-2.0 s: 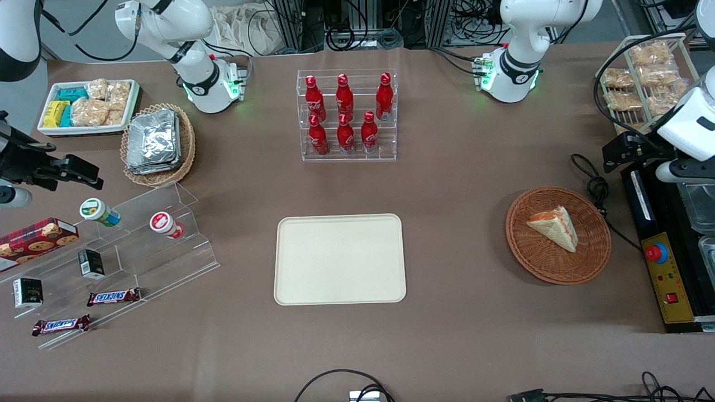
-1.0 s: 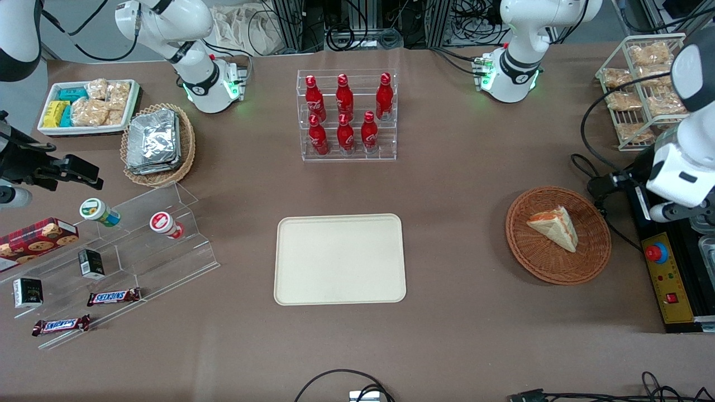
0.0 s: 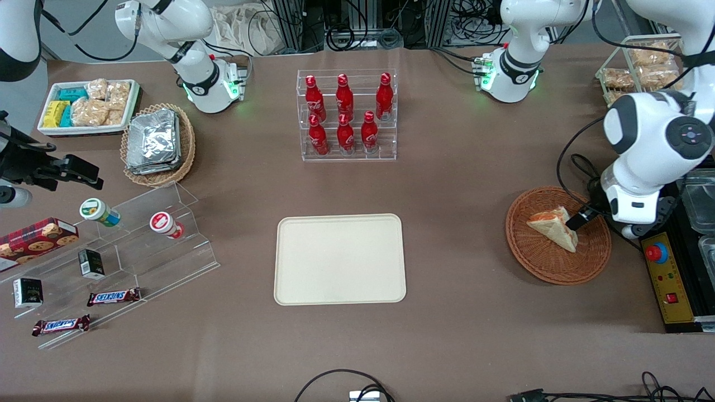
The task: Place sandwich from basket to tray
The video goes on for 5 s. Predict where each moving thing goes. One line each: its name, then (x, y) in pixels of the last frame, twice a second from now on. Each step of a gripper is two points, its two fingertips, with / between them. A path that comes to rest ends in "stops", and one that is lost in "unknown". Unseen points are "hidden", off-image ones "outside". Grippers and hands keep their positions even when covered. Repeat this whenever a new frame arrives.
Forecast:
triangular sandwich: (555, 228) (555, 228) (555, 228) (555, 228) (556, 228) (558, 230) (560, 230) (551, 237) (543, 234) (489, 240) (443, 245)
gripper: (569, 226)/(593, 206) (559, 229)/(577, 207) (552, 231)/(568, 211) (548, 233)/(562, 213) (550, 229)/(556, 221) (552, 224)/(557, 220) (556, 221)/(563, 221) (549, 226)/(556, 227) (543, 221)/(551, 222) (489, 225)/(497, 226) (442, 231)/(449, 232)

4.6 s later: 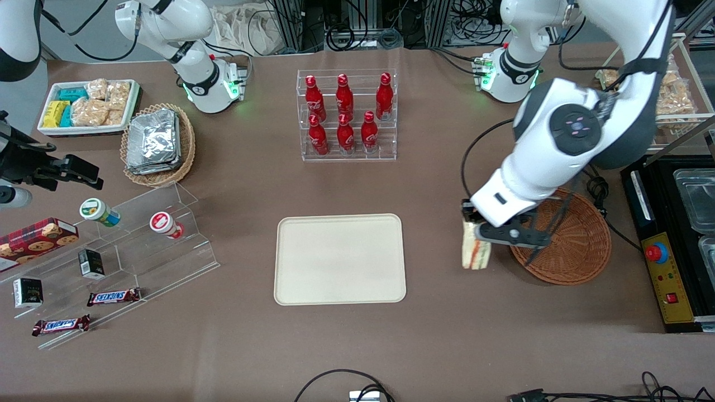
triangular sandwich: (477, 241) (433, 246) (390, 250) (376, 254) stops
gripper: (477, 226)/(484, 227) (430, 232)/(437, 233) (389, 235)/(395, 236) (373, 244)/(379, 245) (375, 247)/(382, 248) (369, 247)/(386, 249) (360, 254)/(391, 253) (386, 274)/(419, 267) (437, 279)/(474, 267) (490, 273)/(532, 262) (517, 262)/(560, 254)

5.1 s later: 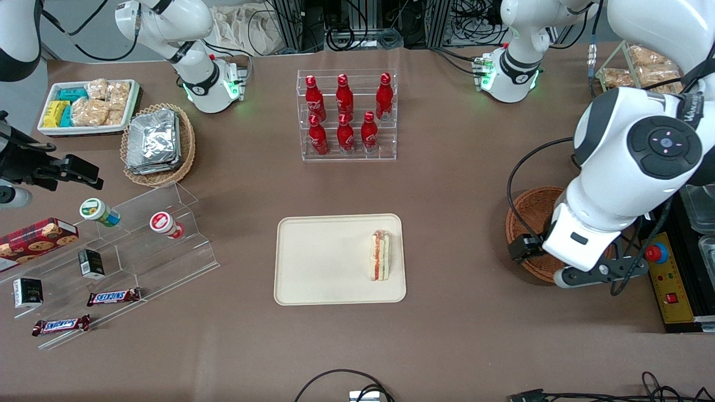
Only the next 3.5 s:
gripper: (519, 260)/(563, 252) (531, 253)/(575, 249) (579, 223)/(627, 224) (608, 177)/(660, 180) (606, 166)/(657, 169) (601, 164)/(651, 167) (593, 163)/(641, 168) (594, 163)/(642, 168)

